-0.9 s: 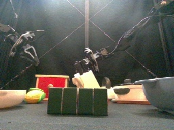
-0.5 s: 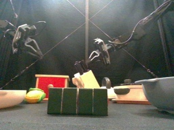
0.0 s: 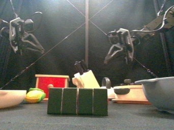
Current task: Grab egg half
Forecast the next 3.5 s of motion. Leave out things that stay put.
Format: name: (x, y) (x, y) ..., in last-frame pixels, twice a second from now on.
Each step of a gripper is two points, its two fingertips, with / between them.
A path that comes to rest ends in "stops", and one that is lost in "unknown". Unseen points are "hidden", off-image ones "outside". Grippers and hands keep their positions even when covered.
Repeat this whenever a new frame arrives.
left gripper: (44, 52)/(42, 53) (44, 42)/(43, 44) (46, 46)/(44, 48) (45, 48)/(43, 50) (43, 49)/(42, 51) (42, 50)/(41, 52) (42, 51)/(40, 53) (42, 51)/(40, 54)
right gripper: (106, 64)/(105, 62) (140, 56)/(144, 57) (144, 64)/(148, 64) (154, 73)/(157, 72) (165, 81)/(168, 80) (171, 88)/(173, 85) outside outside

